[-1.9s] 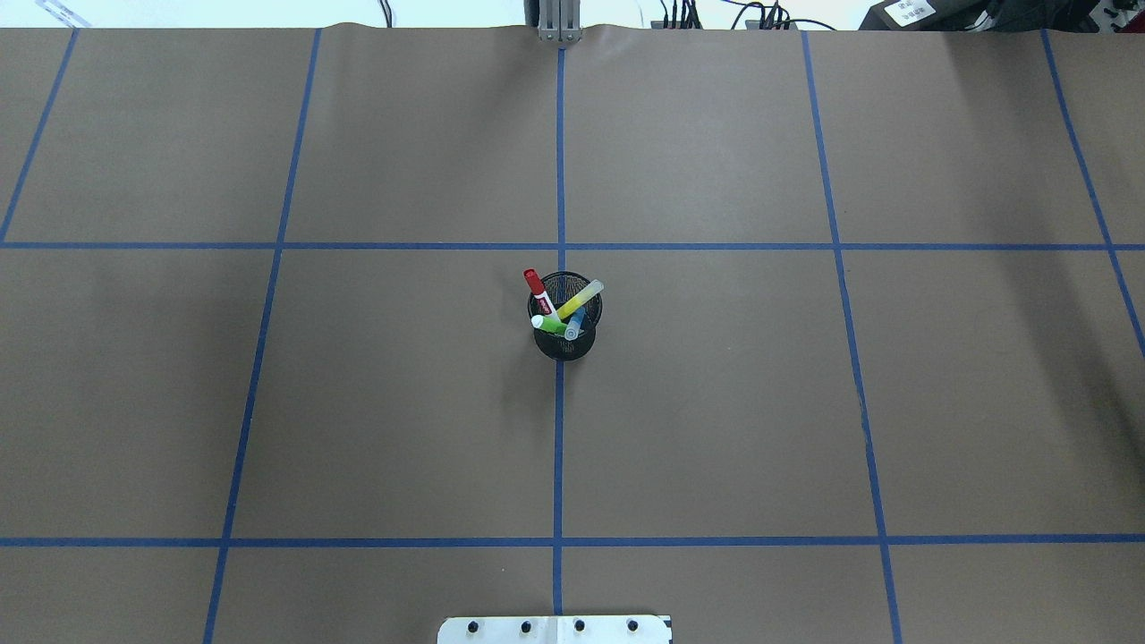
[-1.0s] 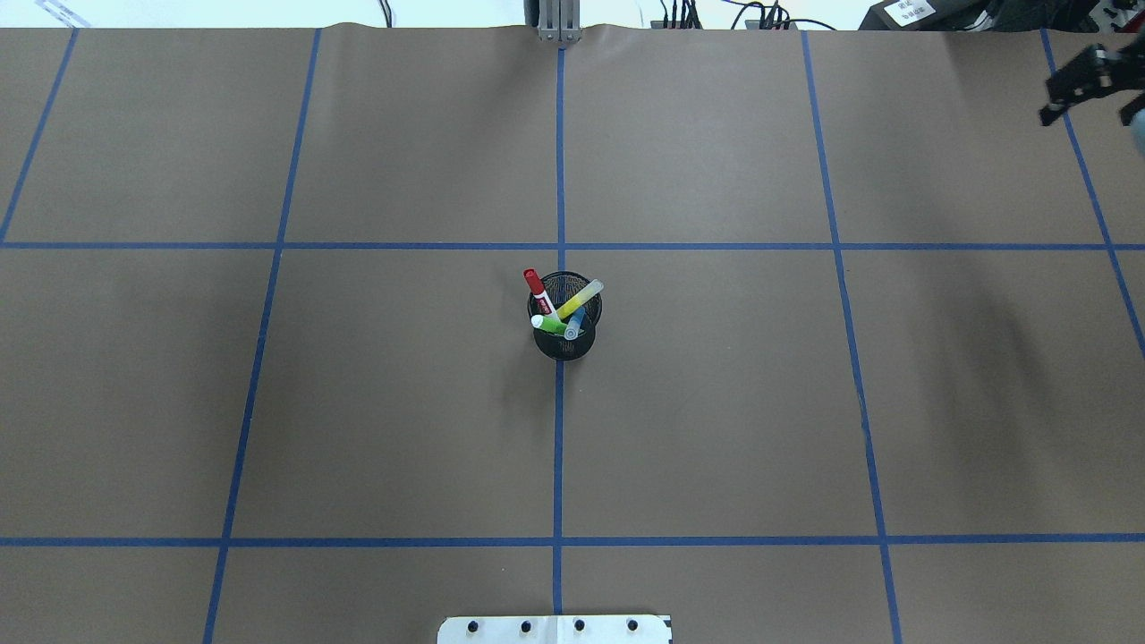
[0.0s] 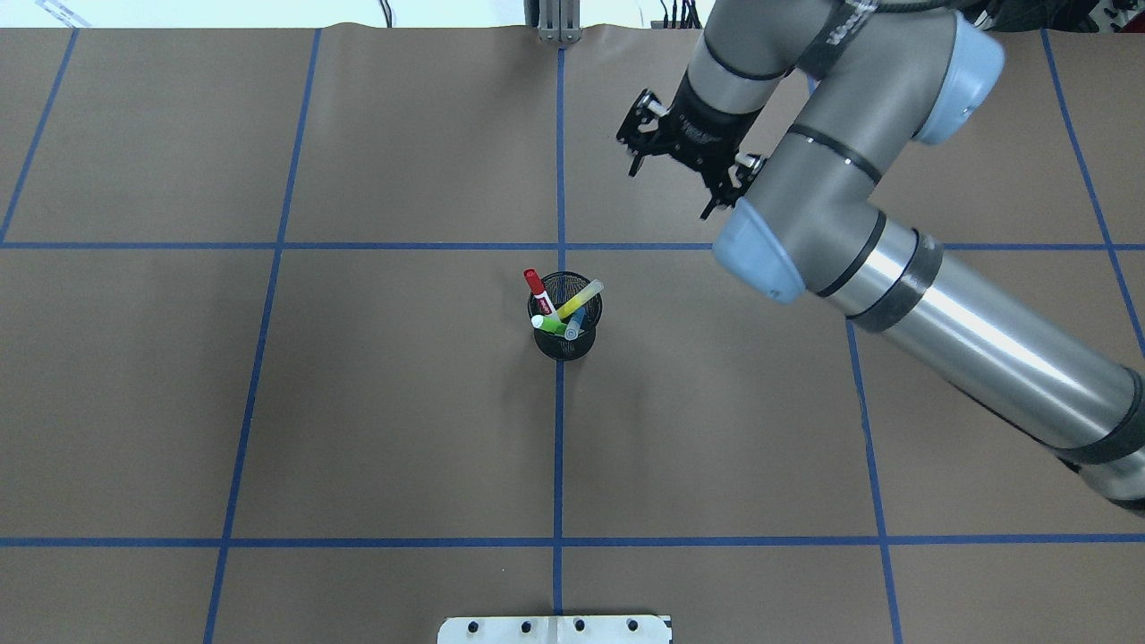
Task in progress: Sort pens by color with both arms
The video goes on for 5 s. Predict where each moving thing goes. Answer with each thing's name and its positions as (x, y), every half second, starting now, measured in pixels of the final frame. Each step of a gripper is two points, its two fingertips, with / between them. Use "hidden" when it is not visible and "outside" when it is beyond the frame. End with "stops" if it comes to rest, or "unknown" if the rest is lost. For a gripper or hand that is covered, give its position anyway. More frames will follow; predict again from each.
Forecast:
robot's left gripper: outside outside outside outside outside outside outside (61, 96)/(132, 84) (229, 167)/(296, 147) (320, 214)/(386, 188) (349, 221)/(415, 194)
robot's right gripper: (640, 173)/(706, 211) (583, 271)/(642, 305) (579, 320)/(630, 347) (565, 338)/(615, 363) (553, 334)/(602, 357) (555, 326)/(603, 347) (561, 317)/(604, 336) (556, 316)/(589, 331) (561, 325)/(586, 336) stops

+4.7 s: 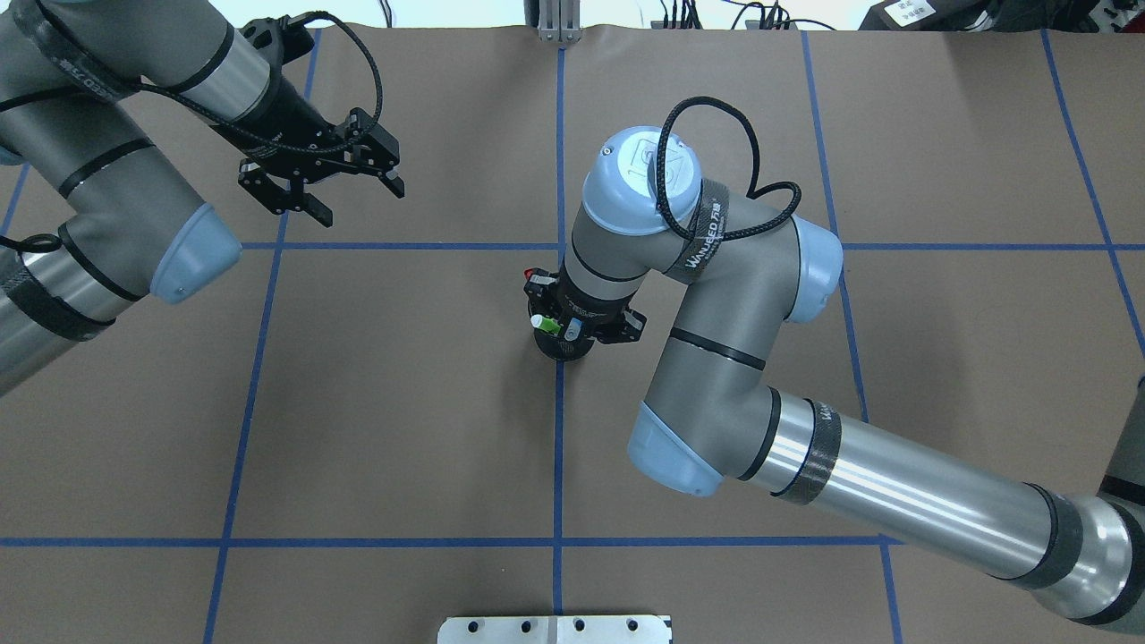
black mesh pen cup: (565, 317) (572, 308) (578, 300) stops
white marker with red cap: (544, 301) (550, 292) (556, 283) (558, 281) (558, 281) (558, 281) (558, 281) (560, 282) (564, 284) (570, 285) (571, 268)
blue pen: (574, 324) (582, 305) (590, 286) (596, 274) (619, 237) (677, 149) (679, 136) (676, 159) (675, 180) (675, 191) (675, 191)
green pen: (556, 327) (566, 318) (575, 309) (578, 306) (578, 306) (578, 306) (578, 306) (578, 306) (590, 299) (605, 289) (607, 293)
robot's left gripper: (335, 219)/(401, 193) (374, 223)/(438, 194) (421, 225)/(483, 197) (477, 235)/(535, 210) (496, 247)/(547, 225) (510, 258)/(558, 239) (527, 267)/(562, 255) (536, 268)/(563, 258) (540, 263)/(560, 256) (547, 257)/(559, 252) (548, 245)/(560, 240)
robot's right gripper: (565, 331)/(578, 337) (570, 318)/(583, 323) (582, 281)/(595, 288) (577, 279)/(590, 287) (602, 252)/(615, 260) (672, 157)/(685, 163) (682, 158)/(693, 160) (677, 182)/(688, 183) (681, 187)/(695, 188) (676, 164)/(730, 175) (713, 120)/(772, 139)

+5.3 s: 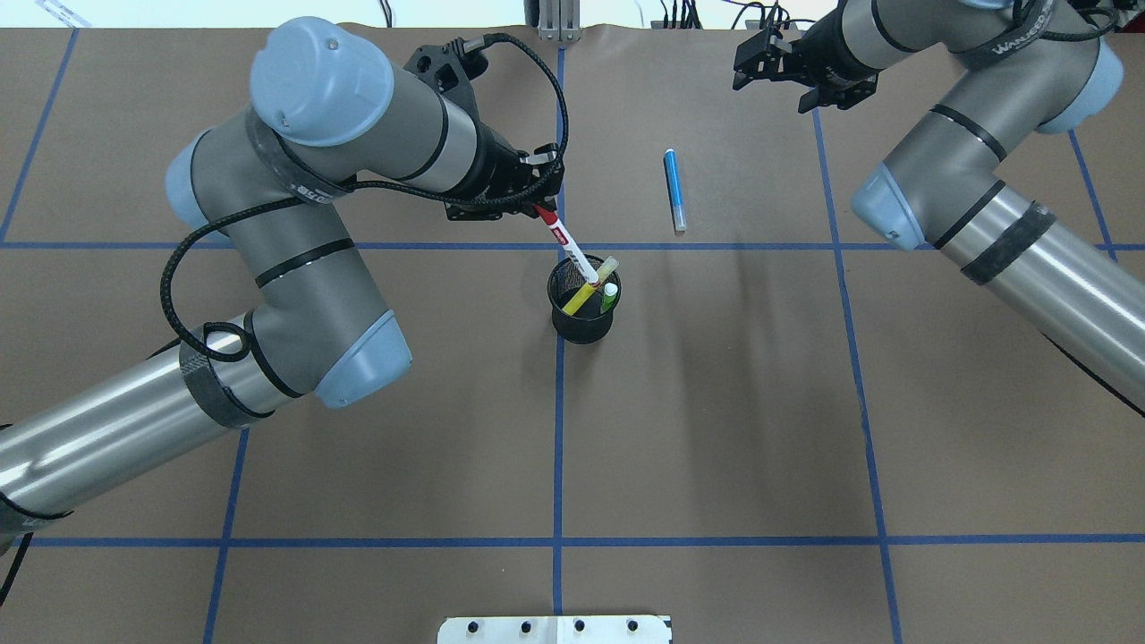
white marker with red cap: (569, 247) (580, 168) (601, 110) (599, 125) hidden hidden hidden hidden (632, 216) (632, 216) hidden
green pen: (607, 302) (590, 300) (578, 299) hidden hidden hidden hidden hidden (578, 299) stops
robot's left gripper: (539, 207)/(553, 202) (537, 113)/(550, 106) (581, 96)/(594, 88) (597, 126)/(609, 118) (602, 126)/(615, 119) (616, 117)/(631, 109) (614, 115)/(671, 86) (602, 103)/(681, 78) (447, 152)/(525, 133) (280, 173)/(357, 163) (120, 179)/(196, 180)
robot's right gripper: (739, 84)/(799, 105) (801, 58)/(864, 77) (841, 73)/(907, 92) (838, 78)/(905, 96) (833, 82)/(900, 99) (831, 84)/(897, 101) (829, 85)/(895, 103) (803, 92)/(868, 111) (669, 108)/(737, 125) (587, 198)/(655, 206) (579, 258)/(641, 284)

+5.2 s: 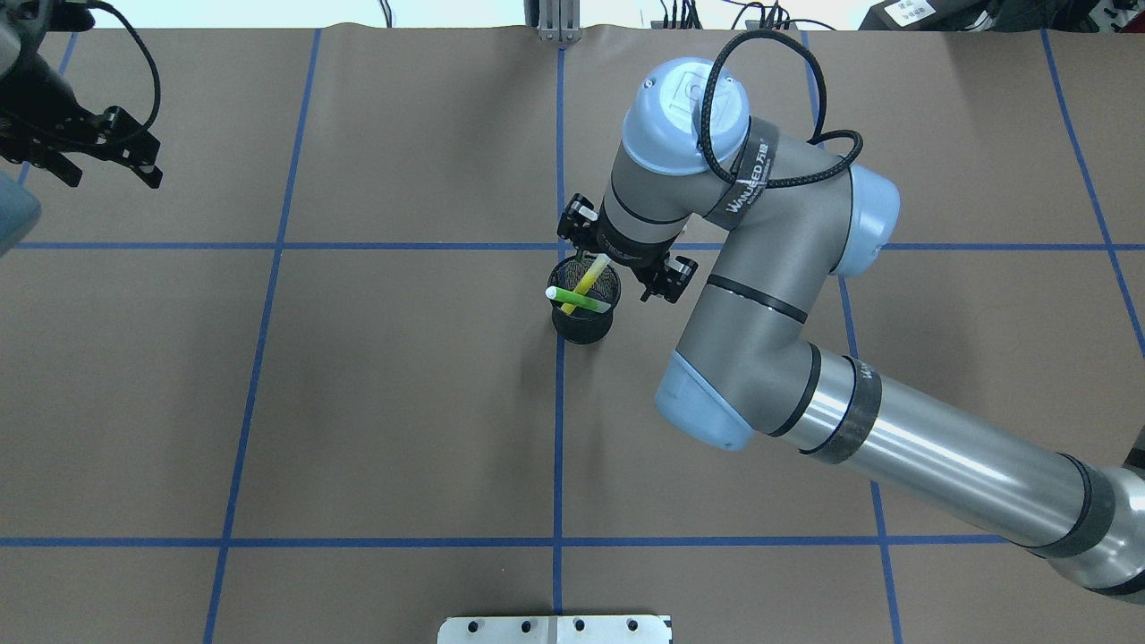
green pen: (578, 299) (578, 299) (578, 299) (578, 299) hidden hidden hidden hidden hidden hidden (601, 152)
robot's left gripper: (82, 180)/(157, 182) (16, 179)/(89, 182) outside/(40, 178) outside/(26, 175) outside/(23, 172) outside/(11, 159) outside/(26, 130) outside/(23, 106) outside/(38, 58) outside/(42, 42) outside/(44, 41)
robot's right gripper: (584, 256)/(643, 291) (577, 216)/(623, 261) (558, 238)/(599, 281) (549, 264)/(587, 304) (549, 291)/(581, 323) (554, 304)/(577, 326) (556, 308)/(567, 319) (553, 299)/(562, 309) (557, 275)/(567, 285) (557, 243)/(568, 255) (580, 171)/(594, 180)

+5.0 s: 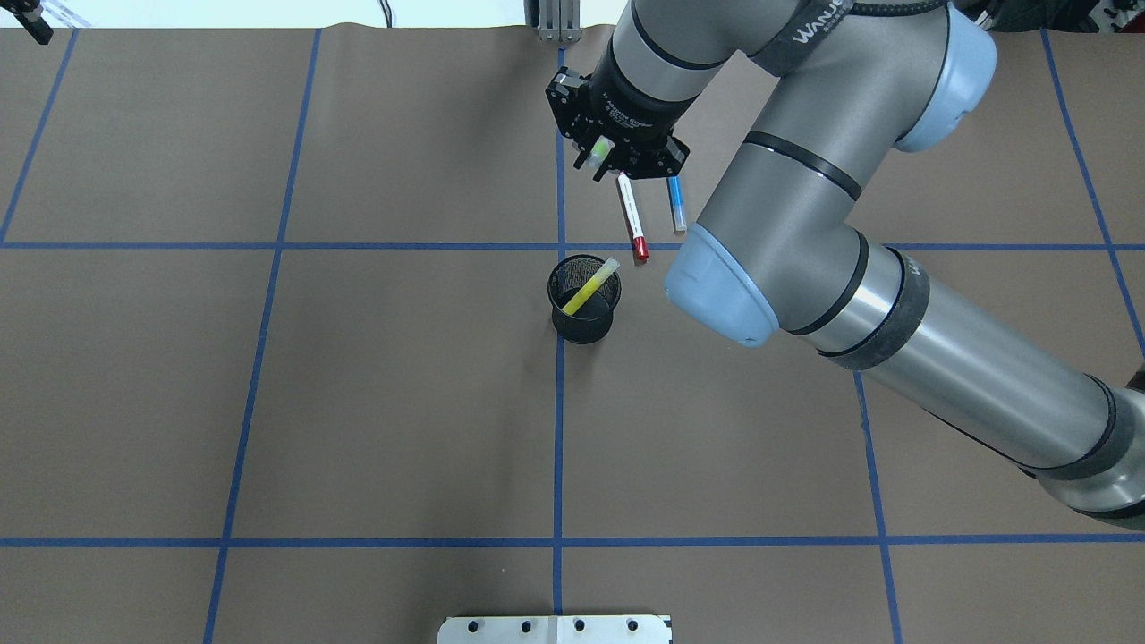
green pen: (601, 152) (607, 129) hidden hidden (590, 204) stops
robot's left gripper: outside/(45, 42) outside/(45, 44) outside/(62, 43) (83, 79)/(164, 59) (216, 140)/(286, 104) (331, 187)/(382, 132) (419, 216)/(451, 148) (522, 242)/(534, 171) (585, 272)/(586, 207) (606, 298)/(606, 245) (618, 296)/(617, 252)
robot's right gripper: (581, 163)/(596, 172) (577, 118)/(591, 123) (586, 133)/(599, 137) (588, 147)/(601, 151) (594, 133)/(634, 150) (658, 86)/(717, 116) (757, 92)/(823, 108) (866, 121)/(942, 117) (898, 128)/(975, 119) (915, 144)/(990, 134) (920, 150)/(994, 141)

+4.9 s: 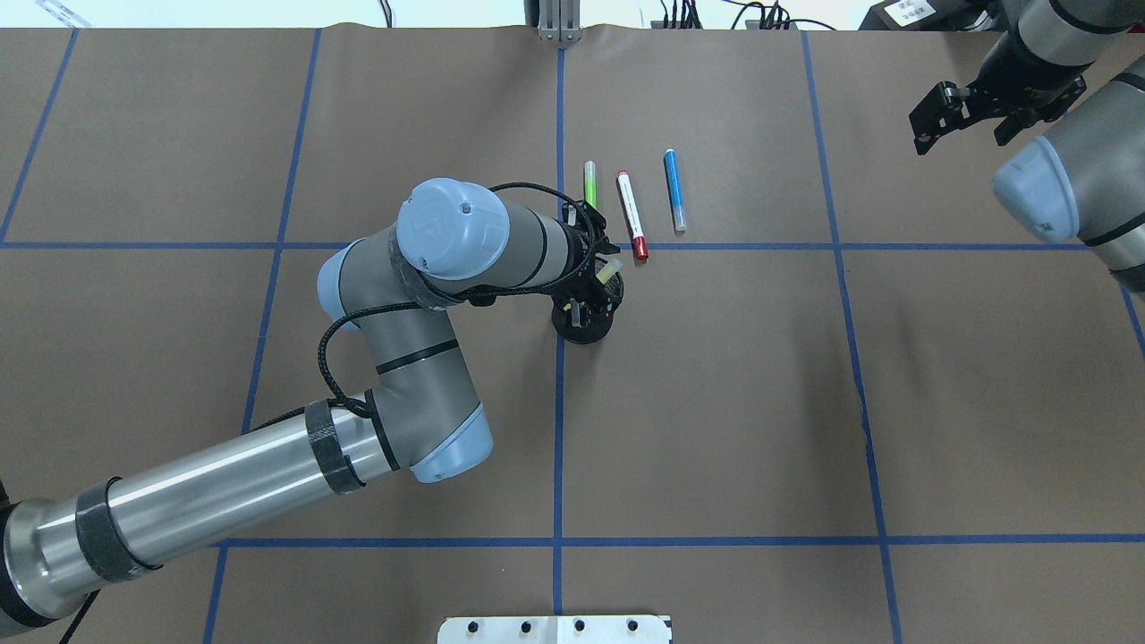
robot's left gripper: (616, 298)/(615, 252) (622, 291)/(621, 254) (623, 278)/(623, 265) (624, 275)/(624, 265) (618, 294)/(618, 242) (601, 312)/(608, 257) (604, 313)/(635, 259) (601, 264)/(658, 218) (578, 234)/(636, 210) (569, 266)/(625, 251) (571, 277)/(618, 267)

